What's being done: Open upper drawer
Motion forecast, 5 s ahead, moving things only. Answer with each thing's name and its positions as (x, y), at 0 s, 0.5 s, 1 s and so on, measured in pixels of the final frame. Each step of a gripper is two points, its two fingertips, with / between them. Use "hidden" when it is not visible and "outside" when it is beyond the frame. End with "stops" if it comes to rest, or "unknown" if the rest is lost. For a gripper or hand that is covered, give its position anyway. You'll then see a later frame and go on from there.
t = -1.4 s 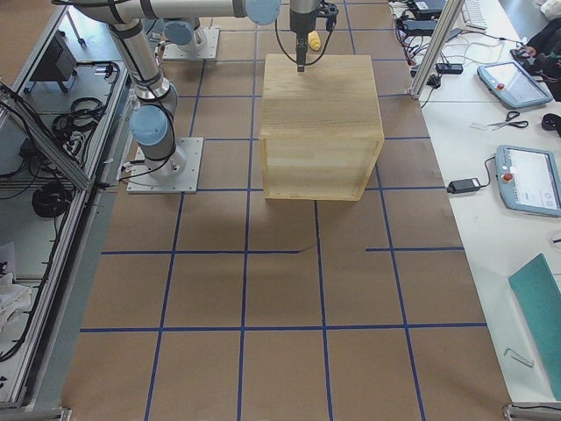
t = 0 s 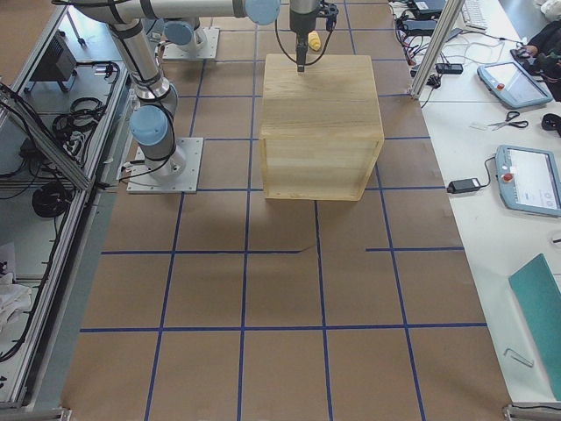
robot's left gripper: outside outside outside (317, 9)/(319, 17) (312, 36)/(316, 43) (312, 50)/(318, 55) (312, 58)/(319, 64) (311, 64)/(319, 70) (311, 65)/(319, 71) (310, 67)/(318, 72) (310, 69)/(318, 76)

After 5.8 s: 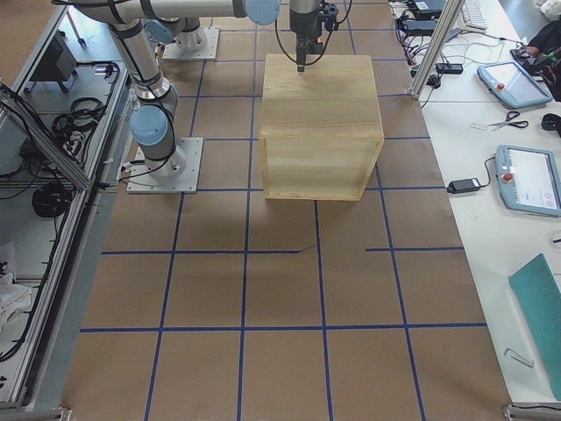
robot's left gripper: (314, 66)/(321, 72) (316, 64)/(324, 70) (314, 66)/(322, 72) (312, 69)/(320, 75) (312, 71)/(320, 77) (315, 68)/(322, 75) (316, 66)/(324, 73) (319, 58)/(327, 66) (321, 53)/(330, 61) (325, 46)/(334, 53) (328, 40)/(337, 47)

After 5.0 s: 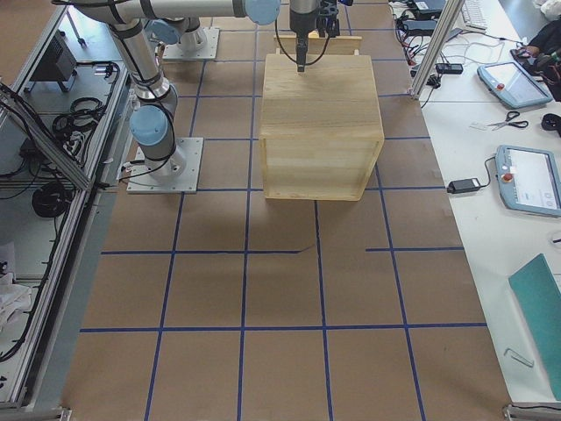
wooden upper drawer: (319, 64) (320, 59) (320, 57) stops
robot's left gripper: (328, 39)/(337, 47) (329, 35)/(338, 43) (330, 32)/(340, 39) (330, 32)/(340, 39) (330, 31)/(340, 39) (329, 28)/(339, 36) (326, 28)/(337, 35) (325, 28)/(336, 35) (327, 17)/(337, 25) outside/(331, 3) outside

